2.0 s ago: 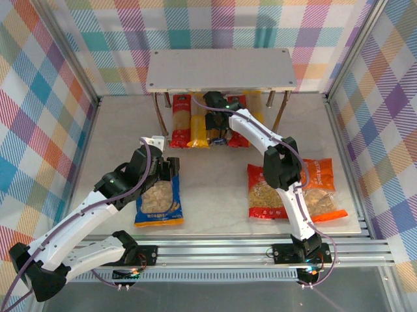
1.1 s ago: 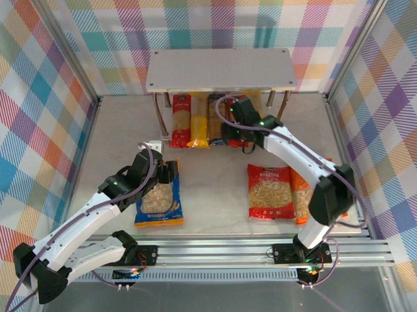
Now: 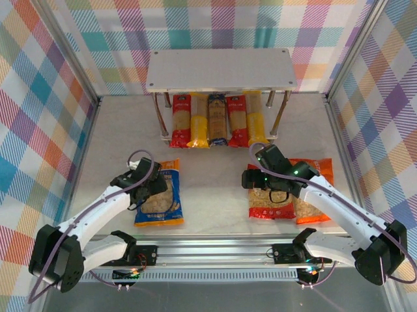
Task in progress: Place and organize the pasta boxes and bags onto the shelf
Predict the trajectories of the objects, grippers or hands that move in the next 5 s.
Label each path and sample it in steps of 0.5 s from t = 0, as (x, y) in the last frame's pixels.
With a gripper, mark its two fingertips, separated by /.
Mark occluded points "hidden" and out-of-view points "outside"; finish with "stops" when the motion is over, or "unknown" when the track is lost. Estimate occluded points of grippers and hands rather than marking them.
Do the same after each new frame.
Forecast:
blue pasta bag: (158, 193) (173, 192) (188, 190) (197, 189) (197, 189) (195, 189) (192, 190) stops
red fusilli bag: (270, 192) (270, 192) (270, 192) (270, 192) (270, 191) (264, 190) (248, 188) (231, 186) stops
orange pasta bag: (315, 191) (315, 191) (315, 191) (315, 191) (315, 191) (315, 191) (315, 191) (315, 191) (308, 189) (300, 187) (287, 184)
robot's left gripper: (137, 190)/(159, 183) (154, 185)/(170, 177) (177, 184)/(192, 177) (174, 189)/(191, 183) (169, 185)/(187, 180) (163, 183)/(181, 179) (158, 182)/(177, 177) stops
robot's right gripper: (246, 181)/(266, 181) (247, 179)/(267, 180) (247, 180)/(268, 181) (265, 180)/(288, 185) (267, 180)/(288, 187) (250, 185)/(271, 190) (220, 177)/(239, 185) (250, 164)/(271, 173) (298, 167)/(317, 182) (289, 178)/(307, 193) (263, 177)/(280, 189)

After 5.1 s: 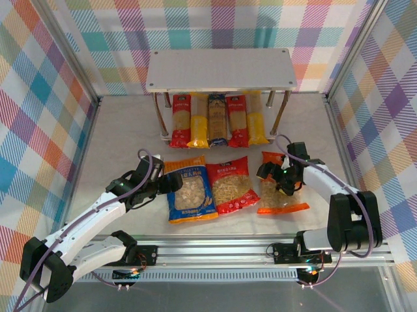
orange pasta bag: (283, 183) (278, 184) (278, 184) (278, 184) (277, 184) (278, 185) (280, 186) (282, 187) (285, 144) (287, 90) (286, 55)
robot's left gripper: (159, 183)/(178, 180) (160, 181)/(179, 178) (167, 169)/(186, 166) (166, 168)/(185, 166) (165, 168)/(184, 165) (165, 168)/(184, 165) (164, 167)/(183, 164) (164, 167)/(183, 164) (164, 166)/(183, 164) (164, 163)/(183, 160) (163, 163)/(182, 160)
robot's right gripper: (259, 177)/(276, 189) (260, 181)/(279, 191) (269, 184)/(292, 192) (266, 176)/(288, 181) (262, 179)/(284, 183) (263, 182)/(278, 184) (269, 183)/(269, 183) (275, 186)/(276, 186) (297, 156)/(299, 156) (301, 83)/(303, 83) (278, 42)/(280, 41)

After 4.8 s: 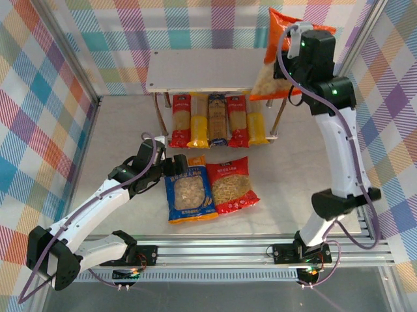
orange pasta bag: (289, 58) (281, 51) (274, 57) (270, 62) stops
robot's left gripper: (163, 163)/(183, 160) (163, 163)/(182, 160) (161, 162)/(181, 160) (160, 162)/(180, 159) (159, 161)/(180, 159) (158, 162)/(179, 159) (163, 183)/(182, 182) (167, 192)/(189, 190) (175, 191)/(197, 188) (179, 188)/(194, 186) (190, 182)/(190, 182)
robot's right gripper: (283, 54)/(284, 54) (271, 47)/(272, 46) (265, 49)/(272, 48) (264, 54)/(275, 52) (263, 63)/(282, 62) (264, 57)/(286, 57) (250, 85)/(272, 80) (232, 160)/(251, 153) (243, 160)/(263, 154) (246, 161)/(268, 154) (246, 161)/(268, 154)

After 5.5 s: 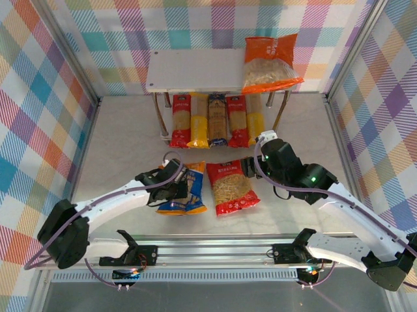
blue pasta bag: (182, 189) (179, 148) (177, 107) (174, 73) (173, 62) (175, 57) (177, 60) stops
robot's left gripper: (181, 189)/(182, 189) (173, 173)/(175, 173) (168, 103)/(169, 103) (170, 68)/(171, 68) (169, 55)/(170, 55) (172, 50)/(173, 50) (167, 56)/(182, 55) (164, 58)/(189, 58) (141, 48)/(169, 48) (157, 144)/(177, 147) (166, 184)/(186, 184)
robot's right gripper: (245, 160)/(268, 154) (247, 160)/(269, 154) (244, 158)/(267, 152) (243, 156)/(265, 150) (238, 156)/(260, 149) (236, 157)/(258, 149) (236, 158)/(258, 150) (235, 158)/(257, 150) (234, 161)/(257, 153) (231, 174)/(253, 168) (227, 190)/(249, 186)

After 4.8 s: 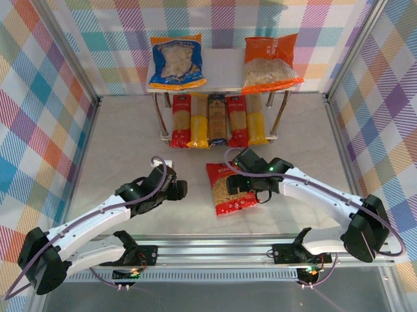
red fusilli bag: (232, 187) (232, 187) (230, 185) (229, 183) (230, 185) (236, 187) (236, 170) (226, 122) (209, 69) (214, 48) (224, 51)
robot's left gripper: (164, 184)/(183, 185) (171, 184)/(190, 183) (167, 183)/(187, 181) (163, 183)/(183, 180) (163, 184)/(182, 180) (163, 184)/(181, 180) (163, 184)/(182, 181) (166, 181)/(184, 178) (166, 181)/(184, 178) (163, 180)/(182, 177) (162, 180)/(180, 176)
robot's right gripper: (232, 187)/(254, 183) (224, 191)/(246, 187) (218, 191)/(240, 186) (222, 191)/(232, 189) (225, 193)/(233, 191) (234, 192)/(235, 191) (237, 178)/(238, 177) (231, 133)/(233, 133) (209, 70)/(210, 69) (218, 49)/(220, 48) (221, 52)/(222, 51)

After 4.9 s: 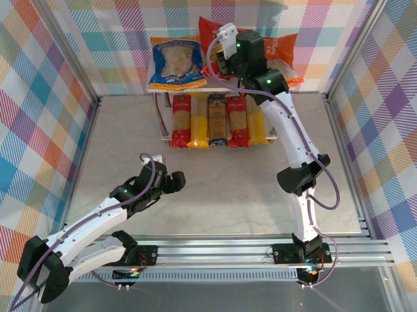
red fusilli bag: (224, 50) (223, 53) (222, 56) stops
robot's left gripper: (162, 180)/(180, 176) (161, 179)/(180, 176) (161, 179)/(179, 175) (160, 179)/(179, 175) (158, 180)/(177, 176) (157, 181)/(177, 177) (154, 180)/(174, 177) (139, 170)/(163, 165) (115, 165)/(140, 157) (118, 168)/(141, 162) (129, 155)/(151, 152)
robot's right gripper: (221, 51)/(223, 50) (221, 53)/(226, 50) (215, 54)/(232, 46) (227, 34)/(227, 33) (222, 54)/(222, 54) (218, 62)/(227, 60) (213, 50)/(224, 48) (273, 91)/(295, 88) (288, 167)/(312, 170) (280, 169)/(304, 173) (284, 162)/(306, 167)

